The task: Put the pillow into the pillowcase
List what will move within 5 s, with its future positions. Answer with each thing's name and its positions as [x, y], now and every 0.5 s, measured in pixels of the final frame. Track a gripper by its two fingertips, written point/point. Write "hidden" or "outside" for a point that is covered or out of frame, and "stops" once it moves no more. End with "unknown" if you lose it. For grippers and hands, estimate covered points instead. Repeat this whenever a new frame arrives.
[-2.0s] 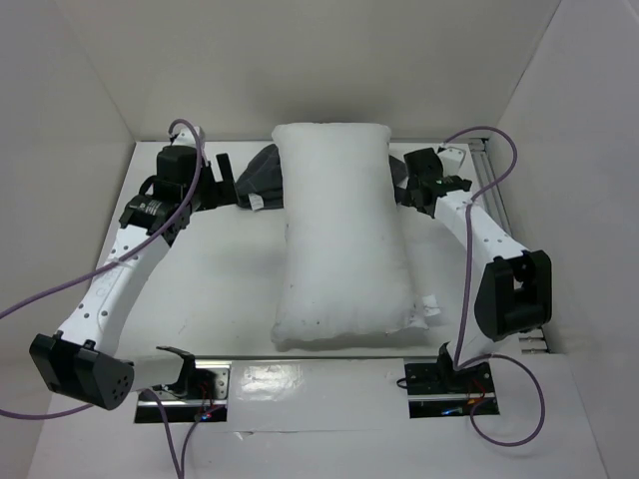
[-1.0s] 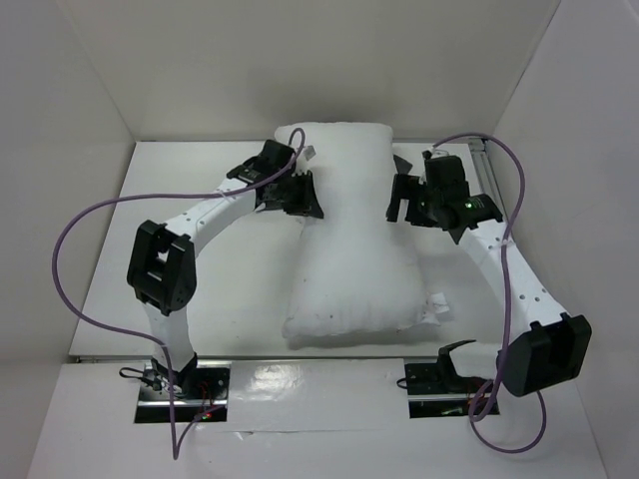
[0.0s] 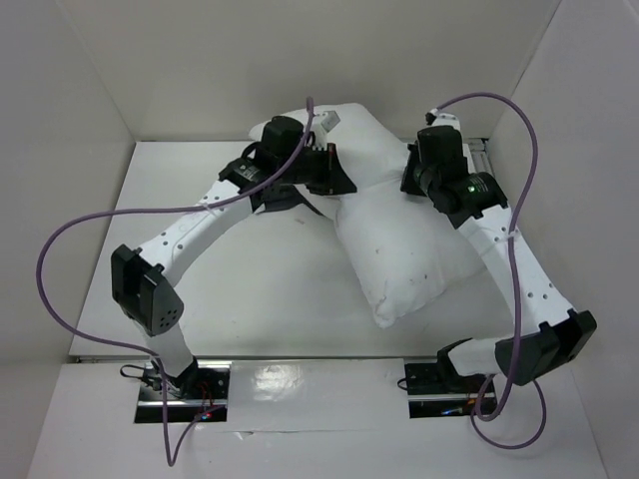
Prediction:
white pillow: [385, 210] [429, 241] [439, 240] [437, 240] [443, 237] [455, 238] stops
dark grey checked pillowcase: [318, 175] [316, 174] [316, 174] [316, 174] [316, 174] [314, 175] [275, 190] [269, 192] [270, 189] [268, 182] [242, 167]
robot's left gripper: [356, 189]/[356, 189] [396, 210]/[396, 210] [395, 219]/[411, 222] [300, 162]/[325, 157] [244, 210]/[269, 203] [236, 209]/[236, 209] [194, 168]/[194, 168] [193, 175]/[193, 175] [191, 176]/[191, 176] [183, 171]/[183, 171] [164, 104]/[164, 104]
robot's right gripper: [409, 177]/[409, 177] [448, 216]/[448, 216] [456, 221]/[459, 222] [402, 198]/[438, 203] [430, 212]/[430, 212] [450, 213]/[450, 213] [357, 198]/[387, 197] [271, 265]/[296, 245] [224, 238]/[252, 221] [257, 195]/[257, 195] [298, 121]/[298, 121]

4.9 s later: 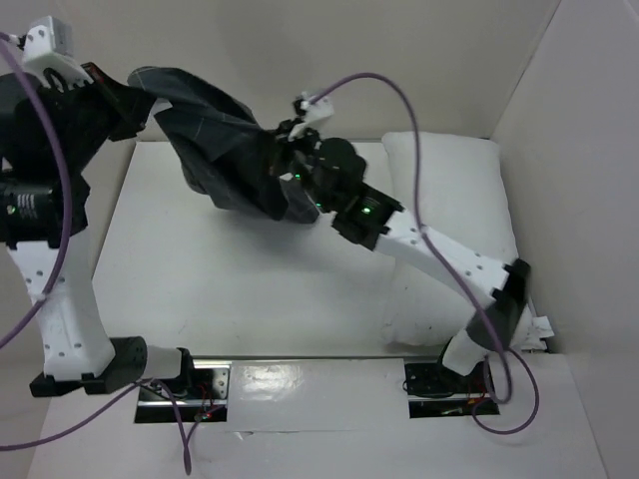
dark grey checked pillowcase: [229, 154] [294, 218] [324, 244] [326, 243] [319, 229] [273, 173] [240, 223] [244, 243] [241, 243] [240, 242] [242, 227]
robot's left gripper: [149, 92]/[149, 92] [221, 149]/[236, 143] [207, 255]/[231, 240] [237, 283]/[255, 272] [249, 253]/[249, 253] [123, 107]/[123, 107] [170, 127]/[180, 121] [183, 222]/[207, 207] [183, 294]/[205, 276] [193, 315]/[211, 298] [196, 259]/[196, 259]
robot's right gripper: [262, 131]/[262, 131] [373, 175]/[373, 175] [409, 178]/[409, 178] [406, 178]/[406, 178] [410, 167]/[410, 167] [435, 144]/[435, 144] [388, 190]/[388, 190] [355, 209]/[383, 209] [334, 233]/[364, 226] [317, 282]/[338, 272] [322, 277]/[322, 277]

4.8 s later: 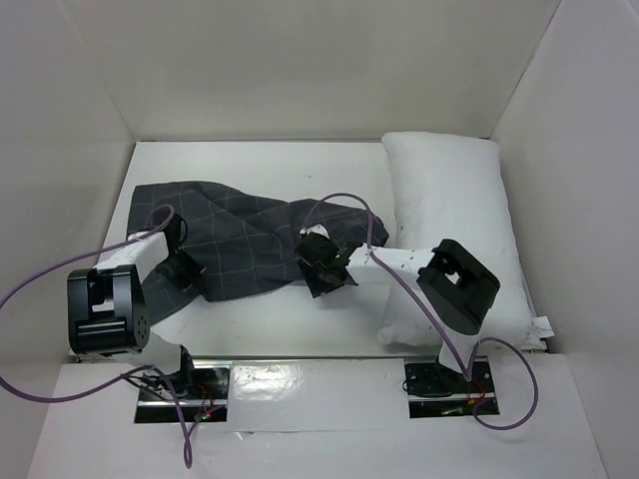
dark grey checked pillowcase: [241, 242] [243, 205] [246, 168] [254, 212] [254, 212] [254, 211] [262, 186] [259, 195] [251, 227] [250, 230] [252, 225]
robot's left gripper: [202, 291]/[202, 291] [178, 192]/[178, 192] [134, 141]/[134, 141] [158, 199]/[158, 199] [161, 202]/[161, 202] [161, 203]/[161, 203] [142, 160]/[142, 160] [144, 192]/[144, 192] [138, 210]/[157, 187] [179, 262]/[196, 244] [178, 239]/[194, 224]
robot's right gripper: [317, 289]/[336, 280] [340, 217]/[340, 217] [365, 206]/[365, 206] [345, 206]/[360, 205] [306, 188]/[327, 186] [315, 189]/[315, 189] [348, 129]/[348, 129] [361, 200]/[361, 200] [348, 253]/[362, 251] [336, 251]/[351, 249] [332, 270]/[346, 268]

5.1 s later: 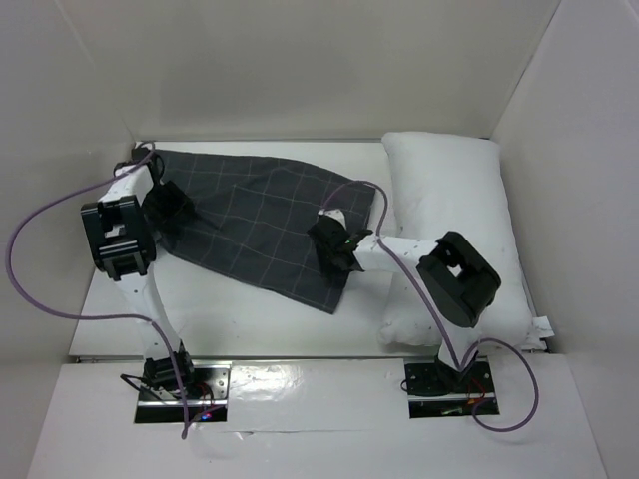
dark grey checked pillowcase: [254, 223] [236, 216] [233, 216] [233, 216] [233, 216] [232, 215] [231, 215] [229, 214] [227, 213] [225, 213] [228, 228]
robot's left gripper: [176, 232]/[192, 217] [159, 187]/[183, 172] [252, 229]/[276, 228] [295, 262]/[317, 266] [309, 267]/[309, 267] [311, 251]/[311, 251] [299, 223]/[299, 223] [291, 212]/[291, 212] [281, 201]/[281, 201] stops
robot's right gripper: [326, 272]/[340, 269] [269, 281]/[294, 269] [364, 224]/[364, 224] [357, 250]/[368, 251] [360, 252]/[369, 253] [347, 250]/[359, 252] [340, 238]/[340, 238] [323, 204]/[331, 206] [315, 232]/[334, 235] [321, 248]/[326, 249] [311, 297]/[311, 297]

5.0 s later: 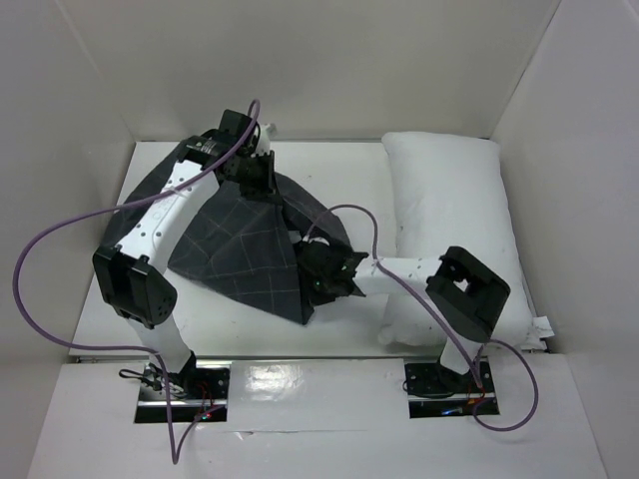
white pillow: [452, 241] [452, 241] [450, 239] [412, 226] [389, 209] [391, 211] [404, 229] stops
dark grey checked pillowcase: [228, 228] [233, 233] [234, 235] [232, 235] [228, 245] [227, 247] [226, 247] [224, 246] [214, 232] [210, 221] [211, 221]
robot's left gripper: [280, 202]/[280, 202] [273, 207]/[273, 207] [275, 207]/[275, 207] [267, 201]/[267, 201] [269, 205]/[269, 205] [266, 202]/[266, 202] [251, 198]/[251, 198] [247, 200]/[247, 200] [204, 188]/[204, 188] [208, 171]/[208, 171] [216, 191]/[216, 191]
robot's right gripper: [311, 301]/[312, 301] [353, 215]/[387, 217] [410, 174]/[420, 175] [340, 184]/[340, 184] [373, 190]/[407, 190] [416, 220]/[416, 220] [394, 226]/[420, 233] [296, 278]/[319, 266] [266, 214]/[266, 214] [279, 151]/[283, 150] [283, 160]/[312, 155]

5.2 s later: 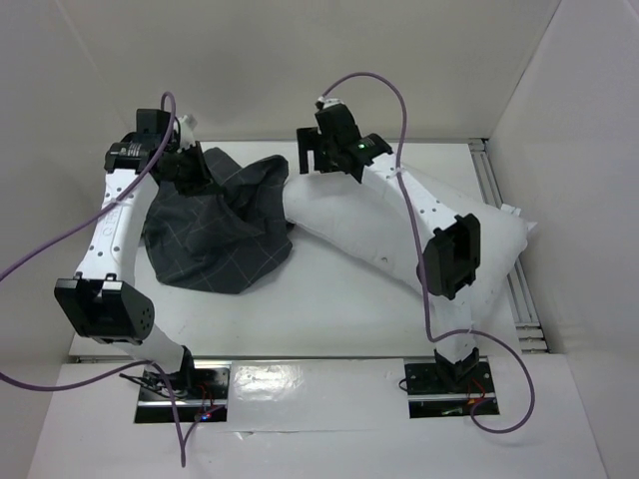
white pillow: [409, 229] [413, 226] [416, 223] [392, 253] [382, 274] [378, 283] stops
dark grey checked pillowcase: [212, 222] [213, 223] [219, 230] [217, 232] [214, 232] [213, 232] [213, 232] [213, 232] [212, 233] [209, 241] [209, 241]
robot's left gripper: [220, 190]/[220, 190] [222, 184]/[222, 184] [221, 183]/[221, 183] [221, 187]/[221, 187] [220, 218]/[220, 218] [218, 215]/[218, 215] [211, 237]/[237, 228] [217, 208]/[244, 204] [227, 249]/[228, 249] [211, 226]/[241, 216] [213, 242]/[239, 233]
robot's right gripper: [301, 167]/[332, 164] [331, 191]/[331, 191] [370, 165]/[370, 165] [334, 209]/[334, 209] [316, 266]/[316, 266] [319, 293]/[319, 293] [322, 309]/[322, 309] [322, 309]/[322, 309] [320, 307]/[320, 307] [322, 299]/[322, 299] [322, 298]/[322, 298]

